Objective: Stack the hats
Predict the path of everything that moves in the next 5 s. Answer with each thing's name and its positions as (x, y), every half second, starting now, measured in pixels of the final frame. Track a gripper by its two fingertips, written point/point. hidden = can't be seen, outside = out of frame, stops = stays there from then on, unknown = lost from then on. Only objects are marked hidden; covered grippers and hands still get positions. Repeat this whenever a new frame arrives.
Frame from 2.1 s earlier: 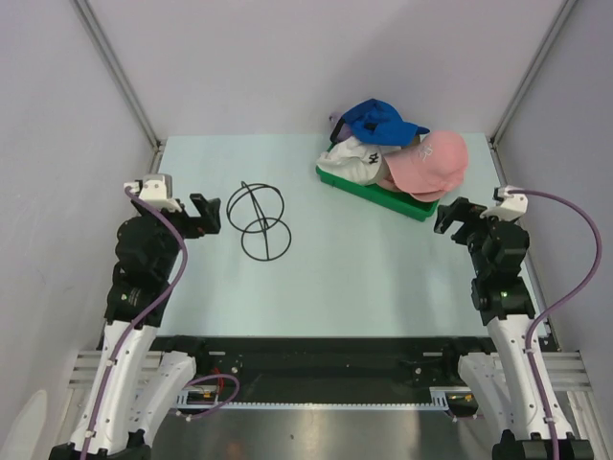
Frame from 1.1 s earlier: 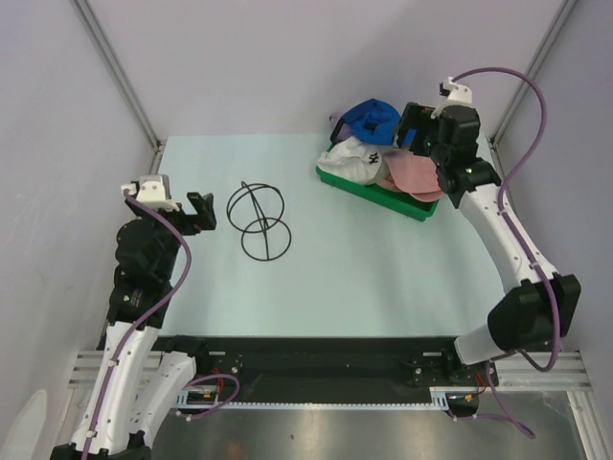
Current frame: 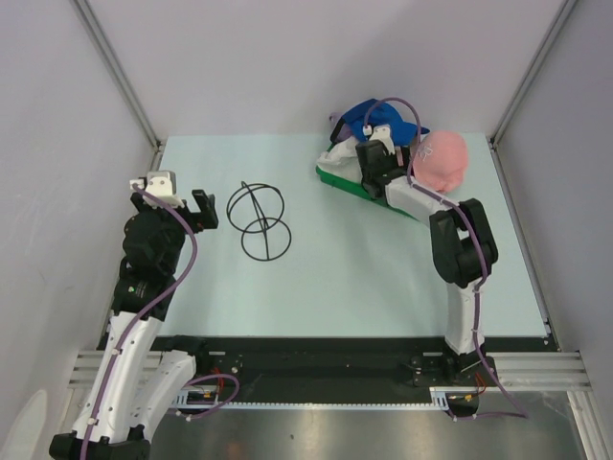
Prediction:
pink cap with script logo: (430, 164) (434, 163) (443, 163) (459, 158) (390, 150) (295, 148) (269, 186) (249, 215) (245, 222) (248, 225) (251, 228)
green tray: (385, 174) (384, 175) (382, 176) (373, 184) stops
robot's left gripper: (173, 197)/(211, 195) (173, 197)/(211, 195) (173, 198)/(211, 196) (178, 206)/(215, 203) (183, 212)/(219, 208) (149, 218)/(184, 203) (148, 218)/(183, 203) (149, 218)/(183, 203) (152, 217)/(187, 203) (160, 216)/(193, 203) (161, 216)/(195, 203)
robot's right gripper: (383, 176)/(411, 172) (400, 160)/(402, 159) (424, 148)/(424, 148) (444, 143)/(444, 143) (380, 148)/(380, 148) (292, 163)/(292, 163) (248, 217)/(248, 217) (251, 244)/(251, 244) (244, 258)/(244, 258) (241, 294)/(249, 260) (259, 260)/(280, 226)

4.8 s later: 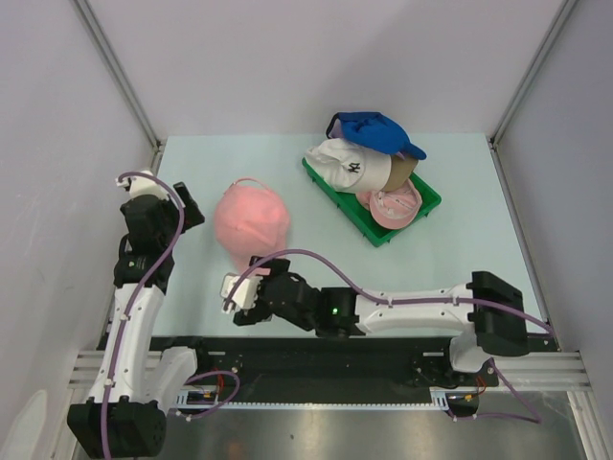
blue cap: (376, 133) (376, 133) (376, 133) (376, 133) (379, 132) (393, 127) (414, 125) (443, 129) (441, 133) (438, 136) (438, 137)
white cap: (349, 166) (349, 166) (349, 166) (349, 166) (349, 165) (351, 157) (352, 152) (351, 153) (351, 155) stops
purple cap: (364, 138) (364, 138) (364, 138) (364, 138) (365, 137) (375, 133) (381, 130) stops
robot's left gripper: (160, 216)/(194, 203) (166, 214)/(200, 203) (175, 210)/(209, 202) (181, 210)/(215, 203) (181, 210)/(215, 204) (181, 210)/(215, 204) (181, 210)/(215, 204) (181, 210)/(215, 203) (180, 210)/(215, 203) (182, 211)/(216, 204) (181, 215)/(215, 208)
robot's right gripper: (247, 296)/(256, 261) (306, 188)/(339, 169) (380, 156)/(414, 156) (364, 208)/(395, 205) (367, 223)/(394, 218) (384, 220)/(388, 219) (388, 201)/(388, 201) (379, 206)/(379, 206) (364, 205)/(393, 196) (418, 131)/(451, 136) (446, 138)/(469, 150)

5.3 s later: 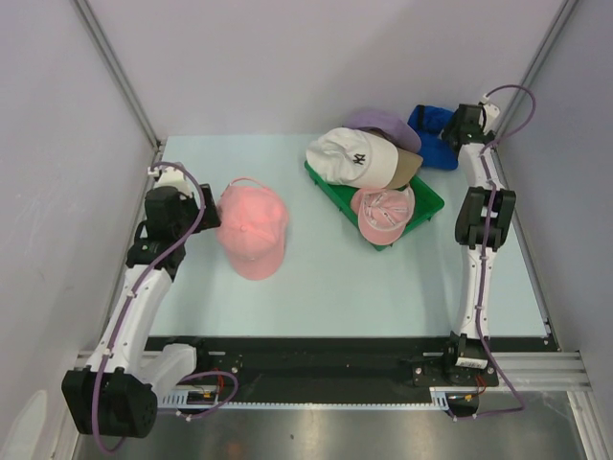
blue cap: (438, 137) (438, 137) (436, 137) (450, 138) (436, 142) (411, 146) (361, 168) (316, 197) (323, 207) (333, 213) (316, 218)
robot's left gripper: (180, 215)/(214, 208) (178, 215)/(212, 209) (177, 216)/(211, 209) (176, 215)/(211, 209) (175, 213)/(210, 207) (166, 213)/(202, 204) (159, 212)/(195, 202) (157, 185)/(195, 177) (238, 186)/(258, 211) (277, 198)/(287, 229) (300, 208)/(300, 208)
robot's right gripper: (449, 138)/(470, 152) (444, 140)/(461, 156) (449, 140)/(449, 140) (466, 135)/(466, 135) (480, 129)/(480, 129) (456, 121)/(456, 121) (371, 151)/(371, 151) (315, 180)/(315, 180) (346, 179)/(346, 179) (346, 187)/(346, 187) (343, 194)/(343, 194)

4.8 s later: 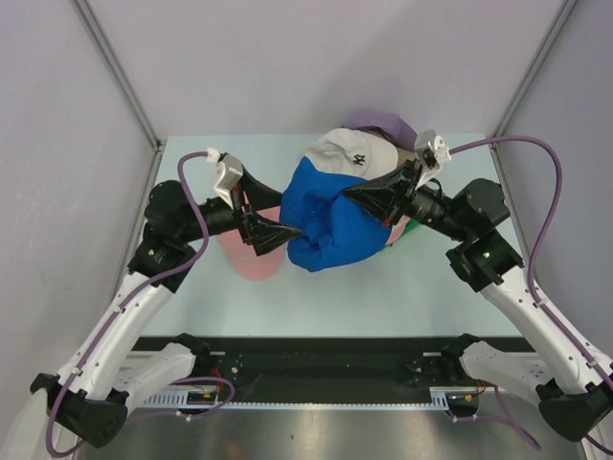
blue cap: (332, 217) (298, 218) (289, 226) (279, 215) (278, 218) (277, 220) (284, 219) (266, 216) (257, 212) (255, 211) (264, 212)
robot's left gripper: (292, 200)/(302, 230) (294, 194)/(294, 194) (289, 190)/(289, 190) (282, 187)/(282, 187) (276, 184)/(276, 184) (272, 180)/(272, 180) (264, 180)/(264, 180) (239, 182)/(239, 182) (217, 195)/(217, 195) (195, 193)/(234, 199) (205, 187)/(243, 192)
robot's right gripper: (344, 188)/(344, 188) (338, 217)/(351, 200) (327, 237)/(333, 215) (314, 249)/(316, 225) (308, 251)/(307, 228) (306, 251)/(302, 232) (319, 244)/(315, 223) (308, 234)/(308, 234) (280, 221)/(280, 221) (290, 211)/(290, 211) (299, 217)/(299, 217)

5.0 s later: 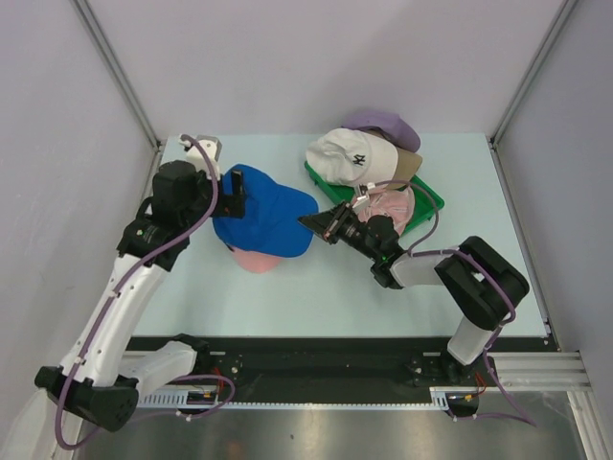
pink cap with script logo: (254, 225) (254, 220) (254, 219) (254, 219) (255, 217) (257, 214) stops
pink LA cap: (383, 214) (383, 214) (384, 213) (385, 213) (385, 213) (385, 213) (385, 213) (385, 212) (387, 206) (389, 197) (382, 204)
robot's left gripper: (208, 188)/(245, 193) (224, 189)/(258, 193) (230, 195)/(263, 200) (230, 195)/(263, 200) (233, 193)/(266, 199) (249, 188)/(278, 200) (242, 177)/(273, 189) (216, 171)/(252, 179) (212, 175)/(248, 181) stops
robot's right gripper: (300, 218)/(300, 218) (304, 220)/(304, 220) (305, 221)/(315, 228) (299, 227)/(311, 231) (304, 228)/(326, 231) (343, 196)/(373, 196) (356, 204)/(387, 204) (356, 219)/(381, 217) (375, 221)/(389, 221) (392, 210)/(392, 210) (394, 203)/(394, 203)

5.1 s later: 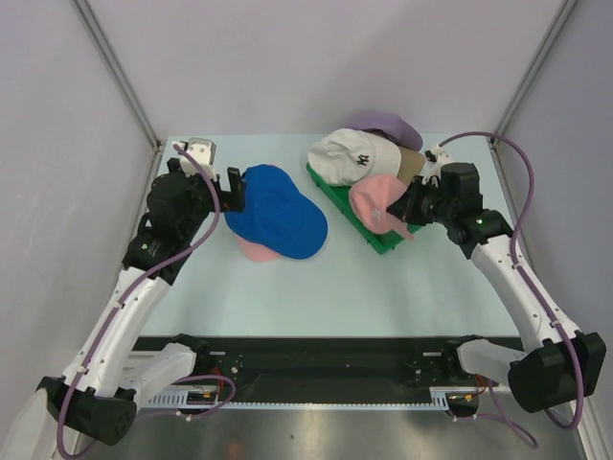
pink LA cap: (381, 205) (306, 194) (254, 188) (270, 198) (276, 205) (282, 209) stops
robot's left gripper: (207, 175)/(244, 181) (162, 179)/(202, 173) (123, 189)/(163, 172) (124, 189)/(164, 173) (166, 174)/(204, 169) (204, 186)/(237, 185) (214, 187)/(239, 187) (223, 191)/(241, 191) (235, 192)/(239, 192) stops
robot's right gripper: (390, 209)/(390, 209) (333, 205)/(333, 205) (285, 195)/(285, 195) (300, 201)/(300, 201) (308, 208)/(308, 208) (310, 216)/(310, 216) (310, 216)/(310, 216) (310, 216)/(310, 216) (309, 216)/(312, 224) (309, 227)/(311, 230) (307, 225)/(307, 225)

